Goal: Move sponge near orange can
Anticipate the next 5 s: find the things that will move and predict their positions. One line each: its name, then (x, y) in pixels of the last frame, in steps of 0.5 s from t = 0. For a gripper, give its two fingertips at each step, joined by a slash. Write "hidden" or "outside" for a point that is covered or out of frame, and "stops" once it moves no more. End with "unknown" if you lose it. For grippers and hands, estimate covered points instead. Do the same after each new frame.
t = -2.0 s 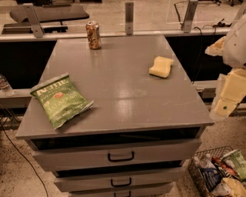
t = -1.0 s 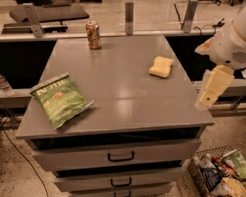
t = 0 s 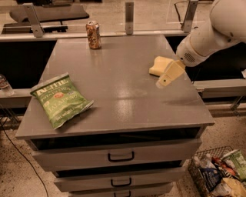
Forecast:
yellow sponge: (161, 67) (161, 67) (161, 67) (161, 67) (164, 64) (168, 50) (165, 38) (162, 35) (147, 27) (131, 20) (121, 17)
robot gripper: (159, 86)/(177, 51) (149, 81)/(169, 52) (149, 77)/(162, 58) (152, 72)/(157, 62) (156, 66)/(160, 62) (161, 50)/(164, 46) (157, 38)/(160, 35) (154, 35)/(157, 32) (139, 27)/(142, 24) (124, 20)/(127, 17) (113, 18)/(116, 14)

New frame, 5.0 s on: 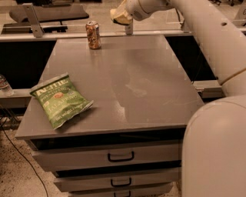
yellow sponge: (121, 17) (121, 17) (120, 18) (120, 20) (123, 25) (120, 32) (116, 37) (112, 39) (110, 43) (110, 46) (110, 46)
robot gripper: (113, 18)/(116, 14) (113, 19)/(116, 15) (113, 20)/(115, 16) (113, 22)/(116, 18) (116, 28)/(118, 23) (114, 35)/(116, 30) (109, 41)/(111, 36) (105, 42)/(107, 38) (101, 48)/(106, 30) (103, 52)/(113, 18) (115, 45)/(131, 8)

